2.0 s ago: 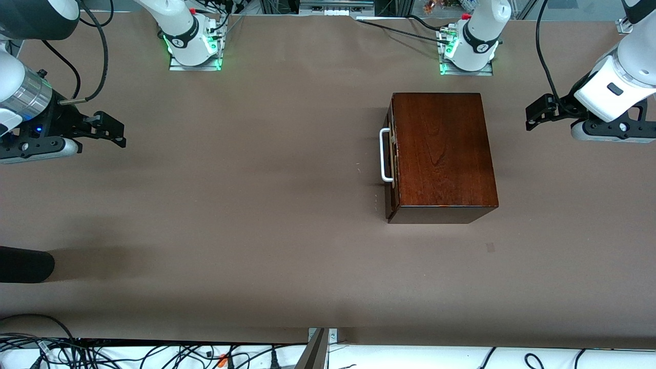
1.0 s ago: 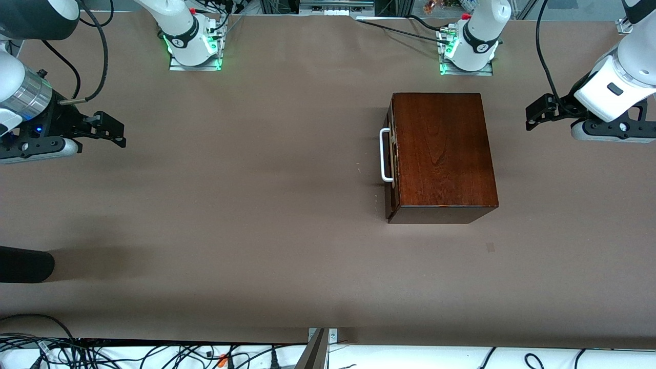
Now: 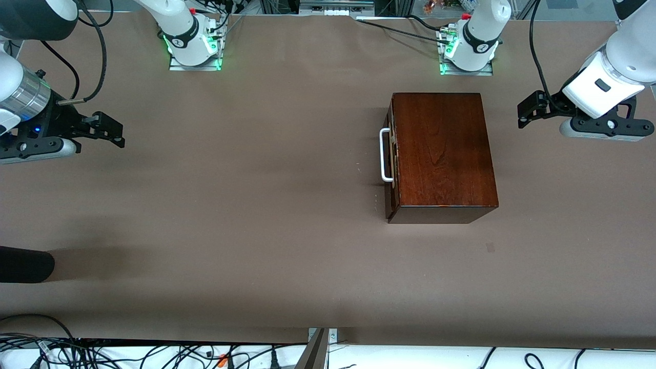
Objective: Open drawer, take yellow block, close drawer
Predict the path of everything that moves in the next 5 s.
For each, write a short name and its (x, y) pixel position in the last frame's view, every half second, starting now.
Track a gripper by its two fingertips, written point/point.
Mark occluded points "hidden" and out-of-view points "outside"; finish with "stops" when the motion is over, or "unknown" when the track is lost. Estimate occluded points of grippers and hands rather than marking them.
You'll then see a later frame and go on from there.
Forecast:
robot's left gripper: (521, 124)/(563, 128) (514, 124)/(556, 128) (438, 129)/(474, 142) (384, 140)/(419, 144) (360, 146)/(391, 146) (354, 155)/(383, 154) (356, 159)/(384, 158) (356, 160)/(384, 158) (359, 161)/(385, 159) (365, 161)/(381, 159) (357, 158)/(373, 157)

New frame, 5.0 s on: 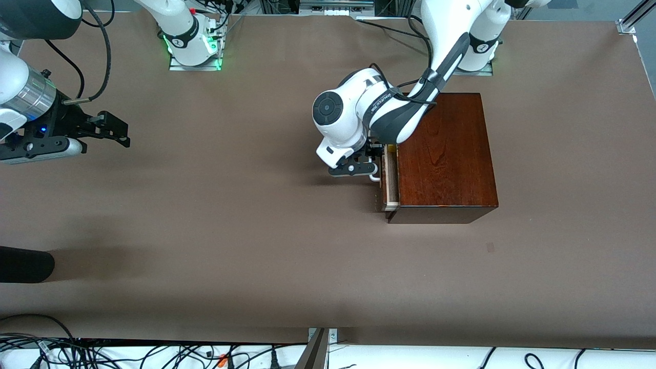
wooden drawer with white handle: (425, 156) (417, 156) (406, 156) (396, 156) (388, 156) stops
yellow block: (396, 144) (387, 142) (377, 142) (367, 141) (360, 141) stops
robot's left gripper: (357, 158)/(372, 157) (346, 157)/(362, 156) (336, 156)/(352, 156) (325, 155)/(341, 155) (315, 155)/(333, 155) (295, 149)/(324, 148) (328, 142)/(361, 142) (428, 158)/(468, 158) (510, 154)/(552, 159) (519, 130)/(560, 133) (516, 131)/(558, 134)
robot's right gripper: (87, 149)/(127, 144) (87, 149)/(127, 144) (87, 149)/(127, 144) (87, 149)/(127, 144) (87, 149)/(127, 144) (87, 149)/(127, 144) (87, 149)/(127, 144) (88, 149)/(127, 144) (151, 147)/(188, 131) (276, 131)/(291, 100) (347, 146)/(350, 117)

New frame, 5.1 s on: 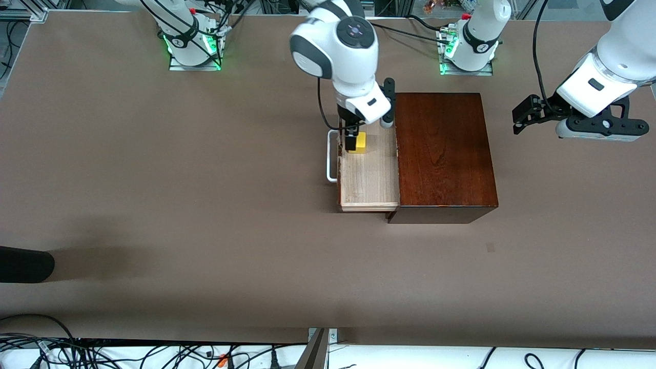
yellow block: (357, 142) (357, 142) (357, 142) (357, 142) (356, 145) (343, 152) (286, 171) (207, 196) (169, 194) (154, 187) (170, 189)
robot's right gripper: (351, 147)/(353, 120) (355, 150)/(357, 124) (356, 149)/(357, 124) (355, 150)/(355, 132) (355, 152)/(355, 137) (344, 156)/(347, 140) (268, 180)/(279, 162) (190, 203)/(208, 188) (137, 183)/(157, 171) (138, 187)/(156, 178) (152, 187)/(169, 183)

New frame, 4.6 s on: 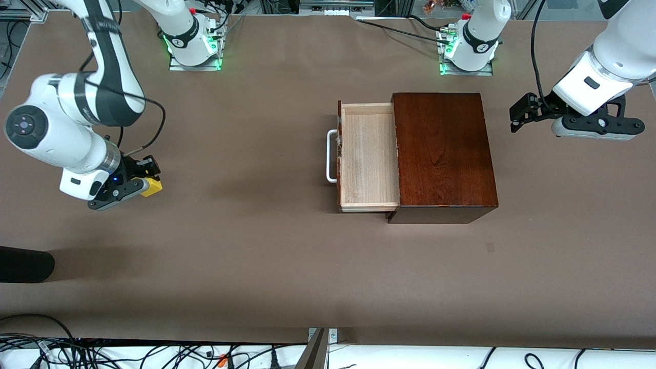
wooden drawer with white handle: (383, 156) (383, 156) (383, 156) (383, 156) (383, 156) (383, 156) (383, 156) (383, 156) (383, 156) (384, 156) (403, 156)
yellow block: (151, 186) (178, 190) (188, 193) stops
robot's left gripper: (513, 129)/(555, 133) (513, 129)/(555, 132) (512, 129)/(553, 132) (512, 129)/(553, 132) (512, 129)/(553, 132) (504, 124)/(546, 128) (431, 116)/(466, 130) (331, 127)/(352, 153) (301, 152)/(301, 159) (323, 166)/(323, 166) (336, 162)/(335, 162)
robot's right gripper: (138, 186)/(156, 178) (166, 189)/(182, 186) (183, 195)/(199, 193) (182, 193)/(201, 191) (163, 191)/(192, 188) (111, 146)/(149, 141) (94, 139)/(133, 135) (88, 136)/(128, 134) (88, 138)/(127, 136) (86, 144)/(126, 142) (86, 146)/(126, 144)

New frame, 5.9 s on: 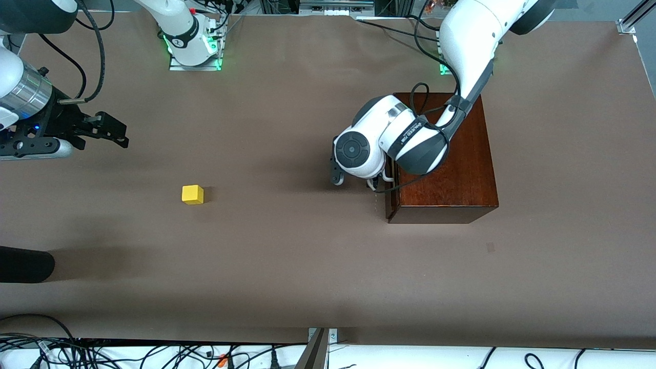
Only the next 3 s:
robot's left gripper: (377, 168)/(377, 168) (369, 144)/(371, 165) (452, 153)/(477, 186) (489, 184)/(533, 198) (504, 166)/(547, 169) (512, 148)/(556, 148) (536, 139)/(579, 140)

